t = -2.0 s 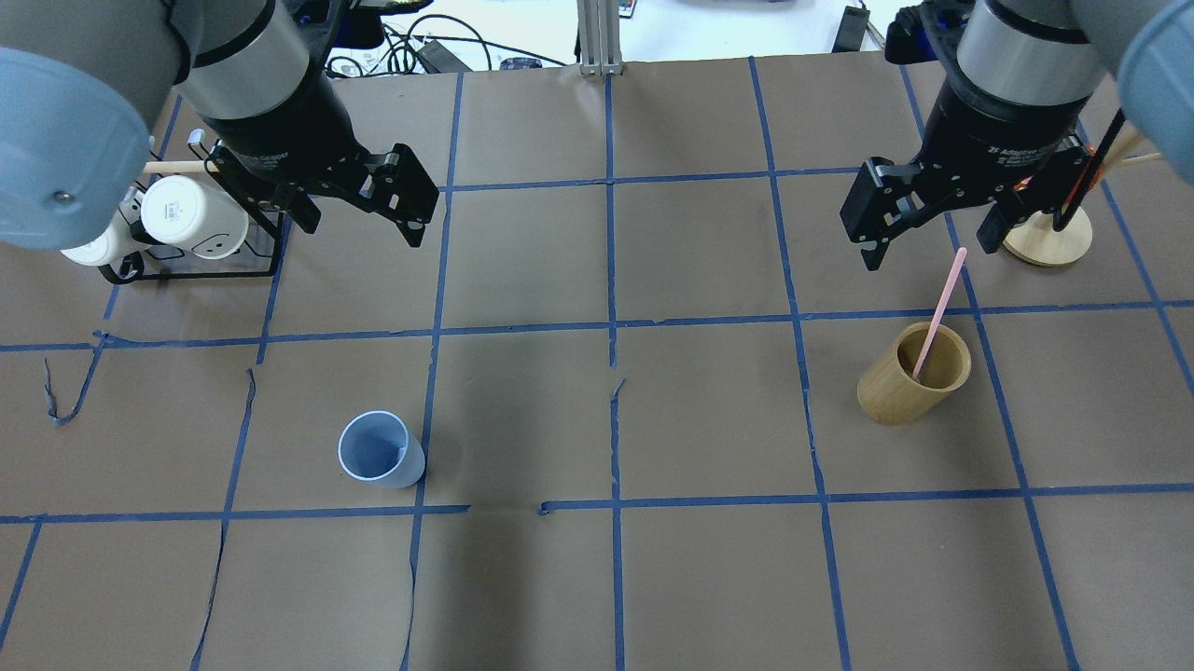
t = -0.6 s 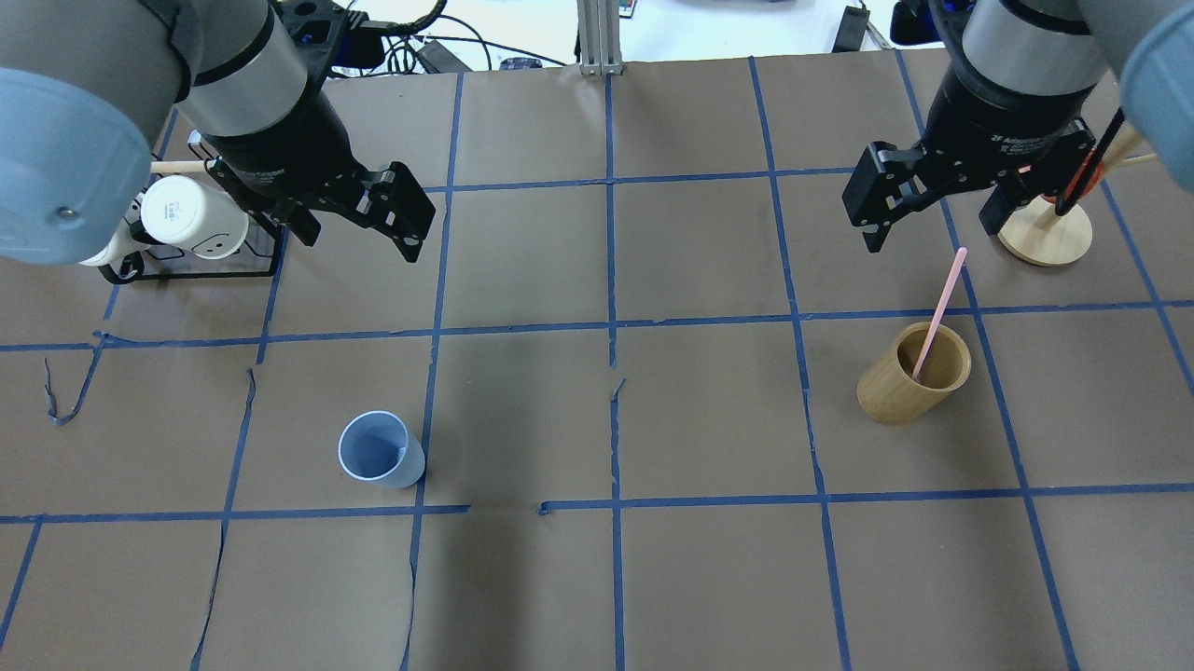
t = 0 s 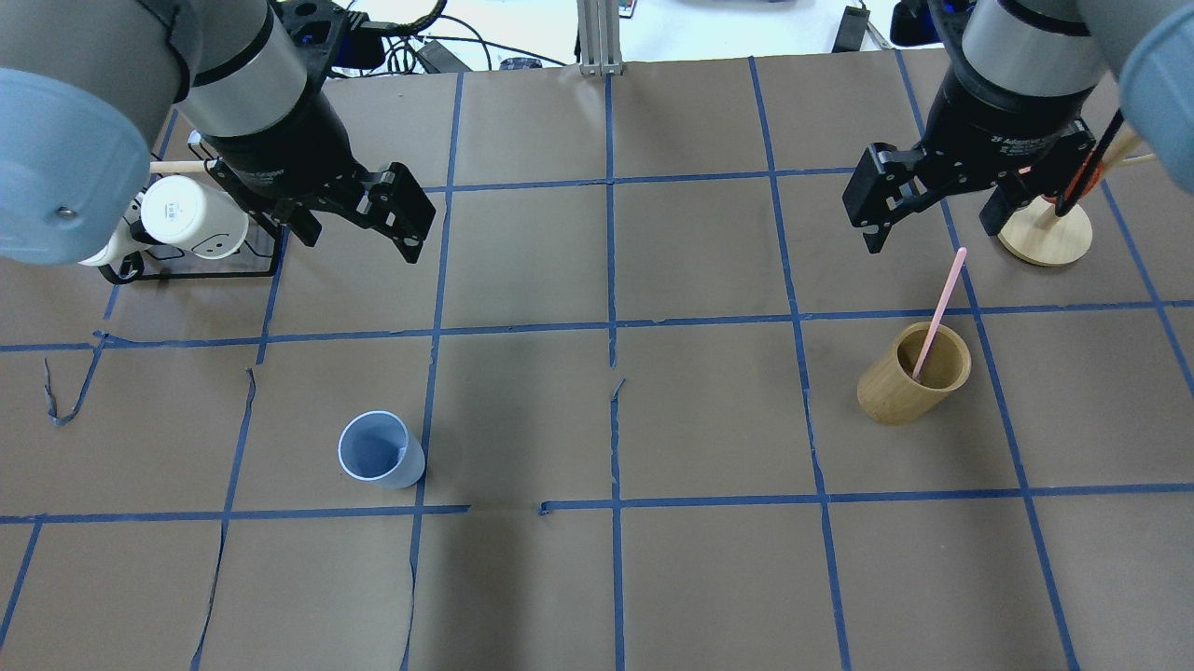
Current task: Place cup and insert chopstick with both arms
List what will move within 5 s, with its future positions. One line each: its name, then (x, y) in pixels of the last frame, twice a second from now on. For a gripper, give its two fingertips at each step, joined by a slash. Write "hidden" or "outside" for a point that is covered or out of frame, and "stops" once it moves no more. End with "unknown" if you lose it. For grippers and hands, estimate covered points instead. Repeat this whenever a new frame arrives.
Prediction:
robot's left gripper: (318, 240)/(412, 254) (293, 246)/(384, 260) (288, 250)/(378, 266) (288, 250)/(378, 266) (288, 250)/(378, 266) (288, 250)/(378, 266) (287, 250)/(377, 266) (286, 252)/(376, 268) (285, 258)/(375, 274) (271, 262)/(359, 279) (266, 267)/(354, 284)
robot's right gripper: (874, 243)/(981, 228) (872, 241)/(980, 226) (876, 242)/(983, 226) (893, 218)/(998, 206) (941, 216)/(1040, 215) (926, 251)/(1017, 254) (914, 269)/(991, 272) (930, 272)/(969, 273) (940, 265)/(964, 266) (951, 258)/(961, 258) (963, 237)/(971, 238)

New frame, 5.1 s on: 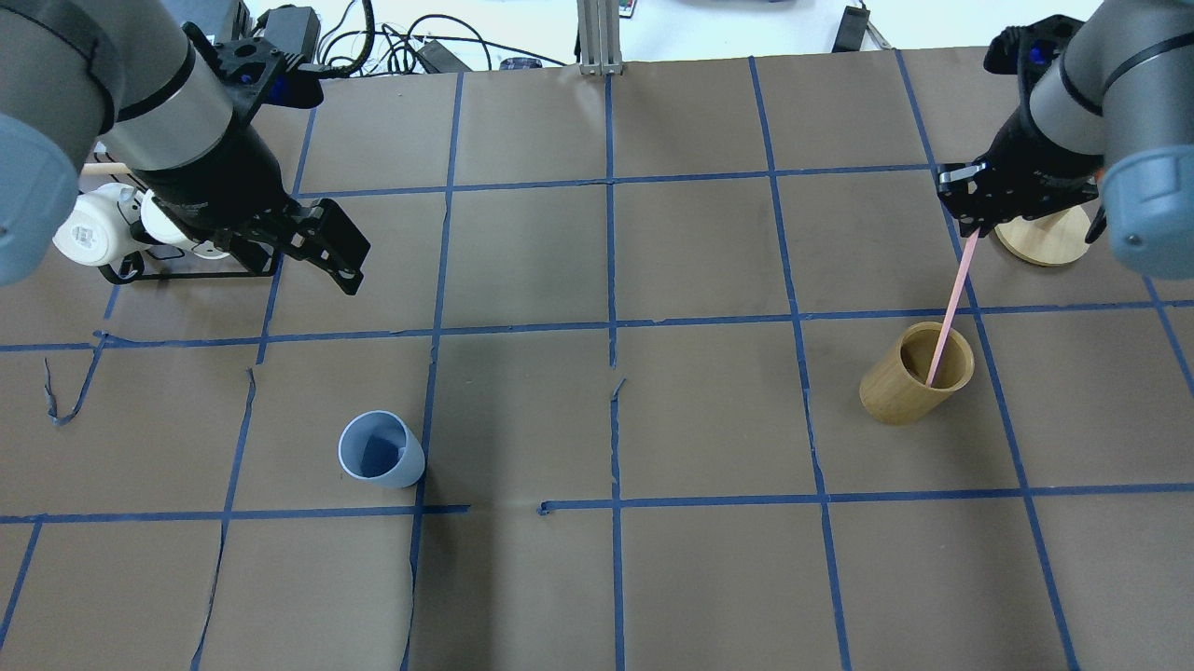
light blue cup: (381, 449) (381, 449) (381, 449) (381, 449) (381, 449) (381, 449) (381, 449) (387, 433) (423, 375) (502, 376) (581, 378)
pink chopstick: (953, 304) (959, 271) (965, 238) (950, 224) (878, 233) (872, 238) stops
robot's left gripper: (264, 268)/(352, 286) (242, 277)/(322, 297) (236, 278)/(316, 298) (245, 299)/(325, 318) (310, 400)/(384, 414) (358, 429)/(429, 442) (376, 441)/(432, 452) (406, 437)/(409, 437) (448, 357)/(452, 357) (557, 317)/(561, 316) (621, 355)/(624, 354)
robot's right gripper: (967, 228)/(975, 228) (1010, 159)/(1021, 159) (1002, 133)/(1012, 133) (952, 123)/(961, 124) (896, 134)/(906, 135) (888, 140)/(898, 141) stops

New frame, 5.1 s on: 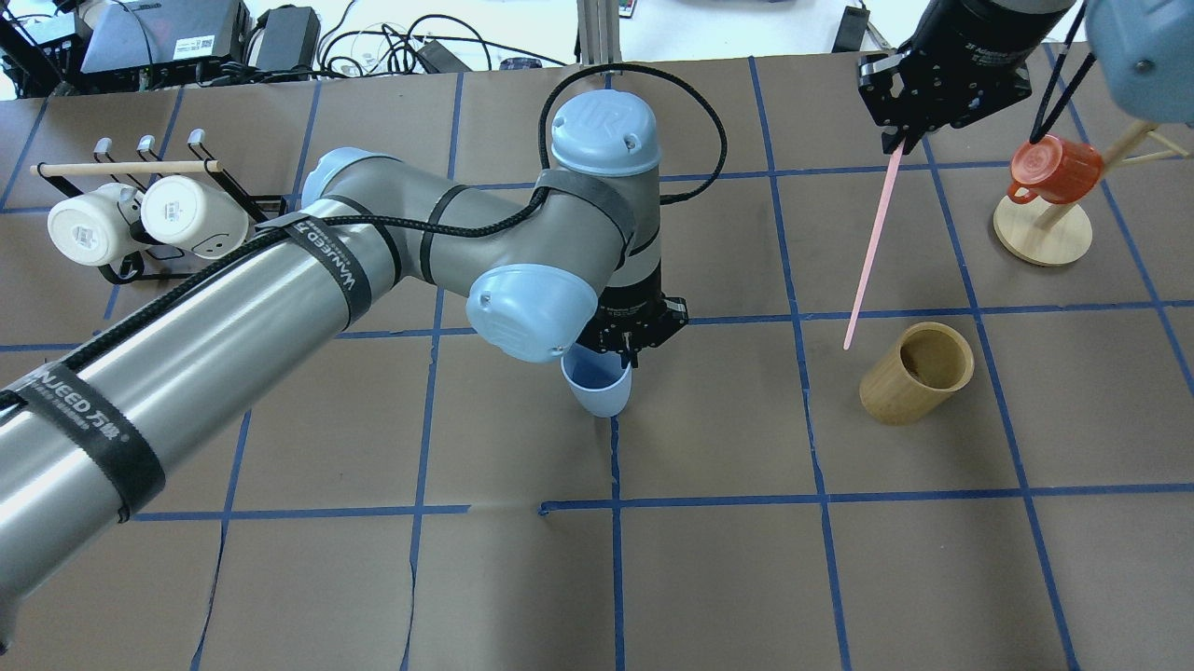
pink chopstick: (875, 242) (875, 242) (875, 242) (861, 235) (786, 195) (692, 228) (648, 268) (633, 297) (633, 315) (634, 333) (639, 343)
robot's left gripper: (625, 360)/(629, 360) (624, 369)/(638, 367) (598, 360)/(657, 351) (523, 296)/(607, 291) (398, 239)/(494, 248) (343, 252)/(440, 263) (322, 245)/(417, 258) (323, 244)/(418, 258) (320, 244)/(415, 256) (289, 231)/(387, 245) (243, 266)/(351, 276)
robot's right gripper: (889, 145)/(899, 145) (890, 145)/(899, 146) (890, 146)/(899, 146) (889, 136)/(898, 136) (803, 105)/(812, 106) (708, 147)/(717, 148) (652, 192)/(661, 193) (640, 240)/(649, 241) (637, 255)/(646, 256) (636, 262)/(648, 264) (615, 241)/(695, 249)

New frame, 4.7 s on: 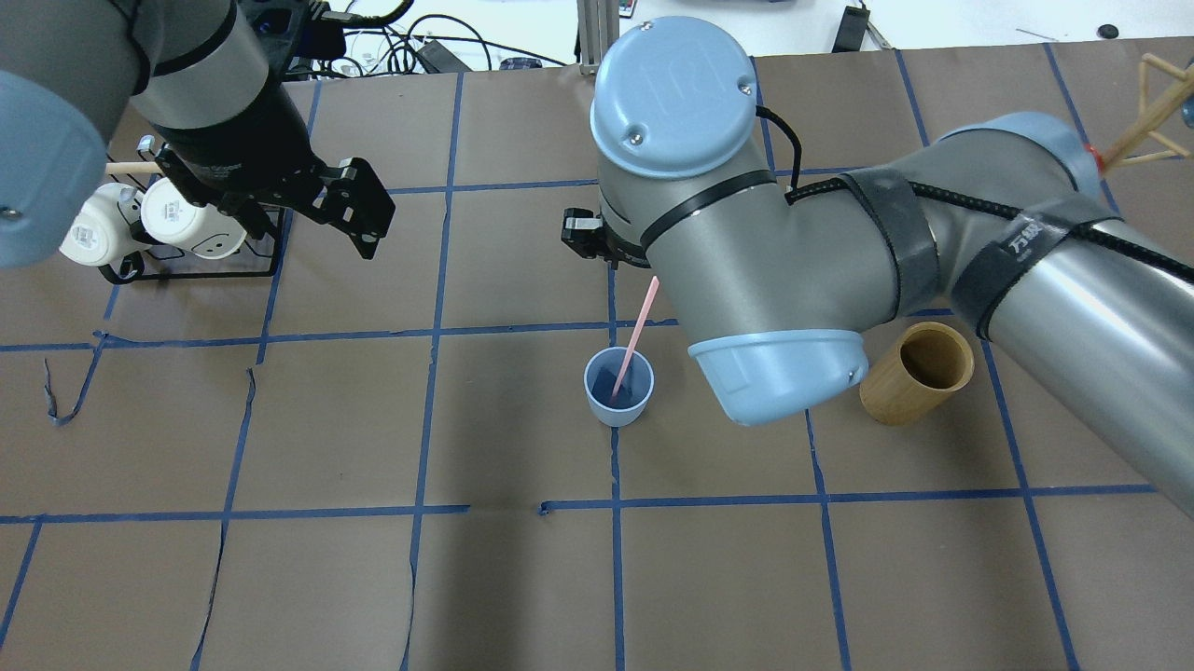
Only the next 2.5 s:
robot's left gripper: (269, 233)/(369, 249) (233, 292)/(345, 297) (231, 302)/(344, 305) (217, 314)/(329, 315) (215, 329)/(325, 328) (204, 323)/(312, 318)
robot's right gripper: (625, 258)/(663, 263) (626, 227)/(719, 232) (721, 194)/(819, 197) (818, 208)/(918, 217) (852, 220)/(958, 229) (858, 230)/(966, 239)

